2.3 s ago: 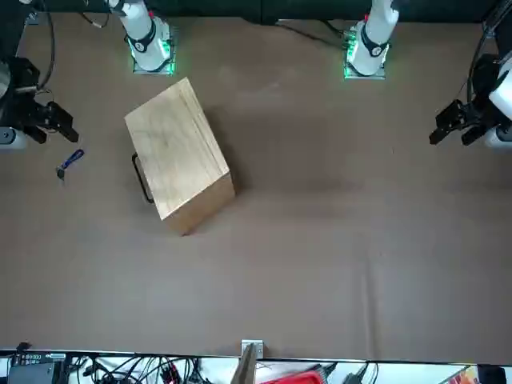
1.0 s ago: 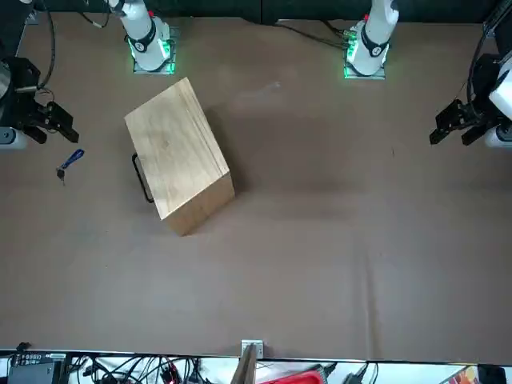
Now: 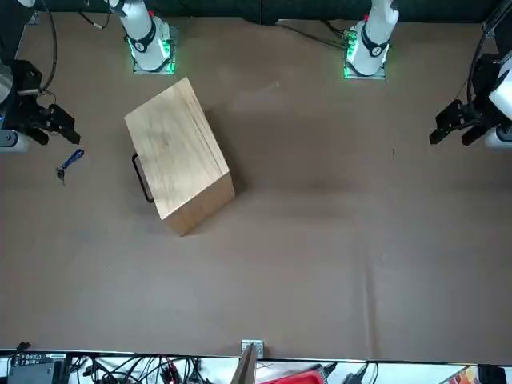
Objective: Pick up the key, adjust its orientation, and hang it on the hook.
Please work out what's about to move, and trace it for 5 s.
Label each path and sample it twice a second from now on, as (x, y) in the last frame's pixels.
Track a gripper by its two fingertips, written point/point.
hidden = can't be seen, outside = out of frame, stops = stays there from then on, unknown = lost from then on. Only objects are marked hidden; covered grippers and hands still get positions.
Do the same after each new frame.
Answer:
left gripper: (78, 142)/(46, 143) (67, 148)/(50, 136) (43, 150)/(23, 129) (25, 149)/(9, 121) (16, 146)/(7, 116) (17, 145)/(13, 115) (31, 150)/(28, 122) (46, 160)/(43, 134) (58, 164)/(56, 140) (67, 166)/(65, 143) (73, 166)/(69, 145)

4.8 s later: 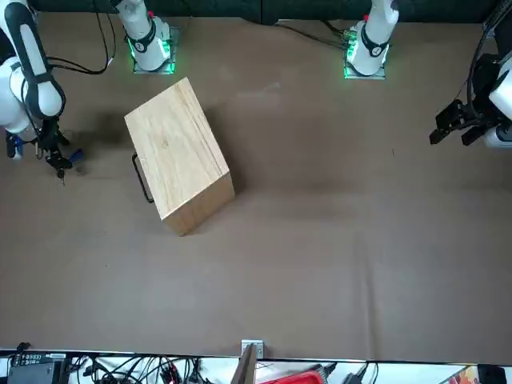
key with blue strap: (70, 164) (70, 164) (70, 164) (70, 164) (70, 164) (70, 164) (70, 164) (66, 164) (56, 167) (56, 175) (64, 186)
left gripper: (71, 166)/(69, 145) (75, 165)/(70, 145) (75, 166)/(71, 146) (77, 166)/(73, 147) (80, 166)/(75, 147) (80, 164)/(77, 151) (80, 161)/(78, 154) (77, 159)/(76, 154) (68, 160)/(67, 156) (67, 167)/(65, 162) (73, 175)/(71, 172)

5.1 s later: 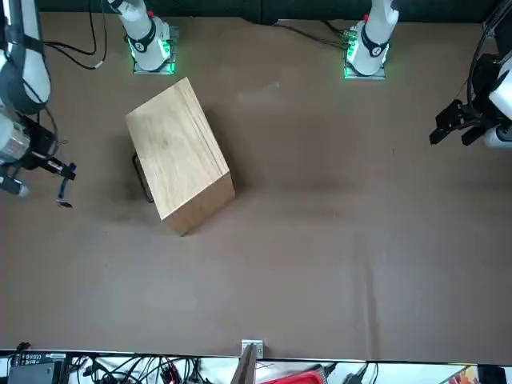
key with blue strap: (66, 188) (93, 203) (110, 210) (124, 215) (133, 218) (142, 220) (145, 222) (147, 224) (150, 224) (152, 221) (153, 219)
left gripper: (74, 177)/(72, 174) (98, 191)/(97, 187) (113, 199)/(111, 196) (124, 203)/(122, 200) (132, 207)/(130, 204) (140, 209)/(137, 206) (143, 210)/(140, 207) (144, 212)/(142, 209) (147, 212)/(145, 209) stops

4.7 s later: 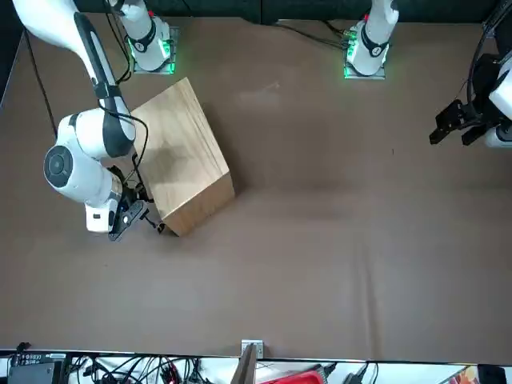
key with blue strap: (153, 220) (153, 219) (153, 217) (153, 217) (153, 216) (153, 216) (157, 217) (162, 219) (167, 221) stops
left gripper: (149, 210)/(146, 206) (149, 209)/(146, 206) (149, 207)/(147, 204) (150, 206)/(147, 203) (150, 206)/(147, 203) (150, 206)/(148, 202) (150, 204)/(145, 207) (150, 203)/(140, 213) (150, 201)/(134, 220) (141, 200)/(123, 223) (117, 191)/(94, 211)

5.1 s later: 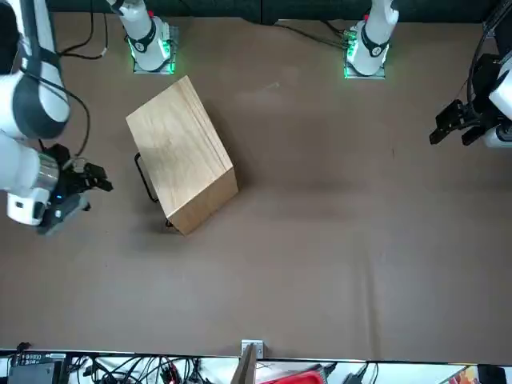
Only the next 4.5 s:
left gripper: (112, 190)/(89, 209) (90, 181)/(63, 193) (70, 165)/(39, 169) (63, 152)/(32, 152) (69, 147)/(36, 148) stops

